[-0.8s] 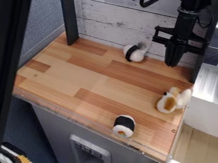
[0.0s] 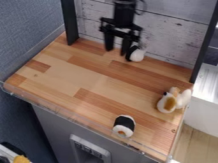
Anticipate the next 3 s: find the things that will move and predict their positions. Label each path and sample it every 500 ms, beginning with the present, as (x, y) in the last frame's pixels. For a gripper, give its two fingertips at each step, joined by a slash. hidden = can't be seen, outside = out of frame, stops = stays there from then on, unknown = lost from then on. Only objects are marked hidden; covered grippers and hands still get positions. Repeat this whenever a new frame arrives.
black robot gripper: (109, 50)/(123, 55) (74, 39)/(89, 44) (53, 36)/(69, 40) (53, 44)/(67, 49) (56, 50)/(66, 53) (60, 55)/(65, 57) (62, 58)/(64, 59)

